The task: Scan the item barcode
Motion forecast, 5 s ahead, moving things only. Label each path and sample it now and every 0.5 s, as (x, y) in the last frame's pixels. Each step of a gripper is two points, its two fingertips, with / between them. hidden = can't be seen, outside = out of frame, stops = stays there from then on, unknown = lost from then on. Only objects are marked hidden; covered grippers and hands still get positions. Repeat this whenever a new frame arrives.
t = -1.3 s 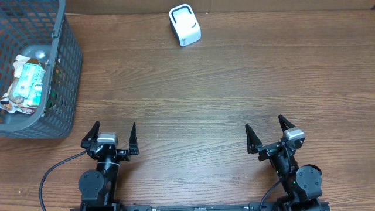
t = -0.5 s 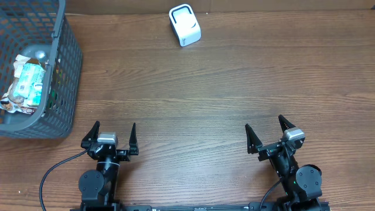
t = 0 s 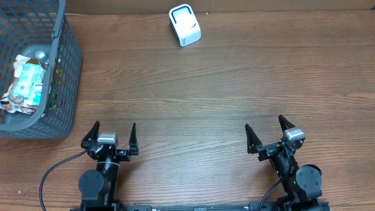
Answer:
robot's left gripper: (100, 122)/(132, 124) (100, 122)/(132, 124) (100, 122)/(132, 124) (100, 122)/(132, 124) (100, 122)/(132, 124) (100, 122)/(132, 124) (100, 122)/(132, 124) (98, 117)/(132, 121) (66, 109)/(111, 113) (53, 51)/(99, 55) outside/(24, 43)

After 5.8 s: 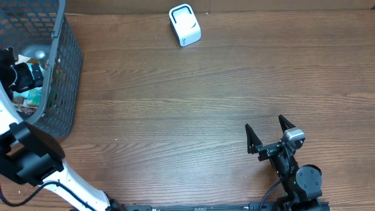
green-lidded jar: (45, 97) (45, 97) (45, 97) hidden hidden (14, 69) hidden hidden hidden hidden hidden
robot's left gripper: (15, 96)/(46, 84) (28, 101)/(56, 89) (34, 105)/(61, 93) (39, 106)/(64, 95) (44, 107)/(60, 99) (7, 74)/(26, 65) (9, 42)/(30, 32) (98, 25)/(121, 22) (170, 71)/(189, 68) (200, 97)/(217, 95) (193, 111)/(209, 109)

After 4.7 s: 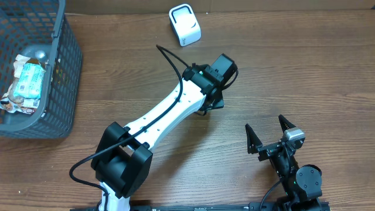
small teal tissue pack: hidden hidden hidden (204, 100) (204, 100) (204, 100) (202, 101) (199, 102) stops
robot's left gripper: (197, 104)/(213, 101) (189, 112)/(212, 108) (188, 96)/(217, 97) (185, 90)/(214, 91) (190, 96)/(212, 96) (196, 98)/(208, 98) (193, 104)/(207, 104) (187, 98)/(216, 101) (176, 82)/(206, 86) (157, 60)/(187, 63) outside

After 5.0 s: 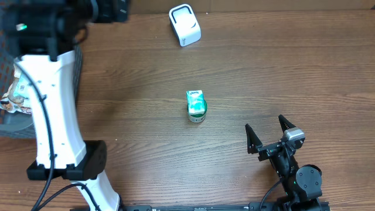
yellow bottle with silver cap: hidden (50, 66) (50, 66) (50, 66) (50, 66) (48, 67) (52, 41) (68, 18) (117, 33) (136, 45) (154, 72)
robot's left gripper: outside outside outside/(7, 8) (6, 57)/(39, 45) (33, 68)/(56, 59) (43, 67)/(51, 63) (4, 23)/(15, 18) (60, 23)/(74, 20) (103, 29)/(117, 26) (120, 39)/(133, 36) (145, 64)/(155, 62)

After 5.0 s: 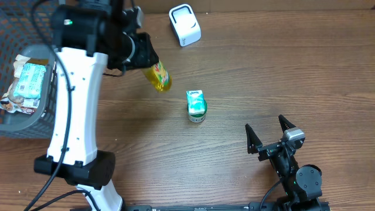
yellow bottle with silver cap: (154, 72) (178, 79) (180, 83) stops
robot's left gripper: (145, 64)/(155, 62) (171, 71)/(180, 71) (173, 77)/(180, 76) (167, 79)/(189, 76) (160, 56)/(190, 57) (56, 17)/(100, 17) outside/(15, 34) outside/(30, 67) (16, 87)/(47, 83) (18, 95)/(47, 90) (27, 94)/(41, 92)

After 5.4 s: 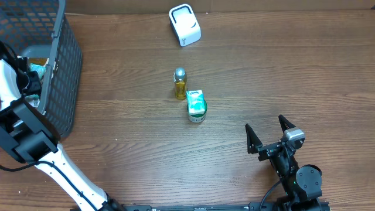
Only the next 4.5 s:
teal wipes packet: (31, 81) hidden hidden (52, 43) (126, 67) (150, 92) (151, 104) (150, 108) stops
brown and white snack bag: (24, 86) (14, 64) (4, 42) (63, 48) (128, 72) (151, 93) (150, 105) (148, 109) stops
robot's left gripper: (29, 95)/(39, 92) (14, 74)/(24, 70) outside (67, 60)/(77, 55) (133, 84)/(142, 82) (147, 102)/(154, 99) (145, 113)/(153, 110) (136, 112)/(154, 107) (137, 105)/(158, 103) (136, 105)/(151, 103)

